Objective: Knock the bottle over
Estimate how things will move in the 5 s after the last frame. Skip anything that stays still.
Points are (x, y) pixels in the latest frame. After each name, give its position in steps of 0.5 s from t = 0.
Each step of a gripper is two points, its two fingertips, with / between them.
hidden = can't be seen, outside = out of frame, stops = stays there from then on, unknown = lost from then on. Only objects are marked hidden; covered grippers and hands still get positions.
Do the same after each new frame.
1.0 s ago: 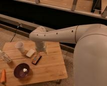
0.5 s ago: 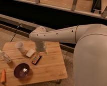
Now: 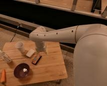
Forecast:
robot's right gripper: (38, 56)/(48, 55) (38, 56)/(48, 55) (38, 56)/(48, 55) (37, 56)/(47, 54) (31, 57)/(41, 53) (25, 58)/(35, 53) (18, 60)/(28, 54) (14, 64)/(23, 56) (11, 66)/(19, 57) (10, 63)/(13, 60) (10, 62)/(11, 61)

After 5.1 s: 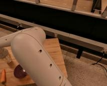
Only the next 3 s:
robot's right gripper: (10, 61)/(10, 61) (9, 61)/(10, 60) (10, 61)/(11, 60) (6, 58)/(7, 57) outside/(1, 48) outside/(1, 39) outside/(1, 39)

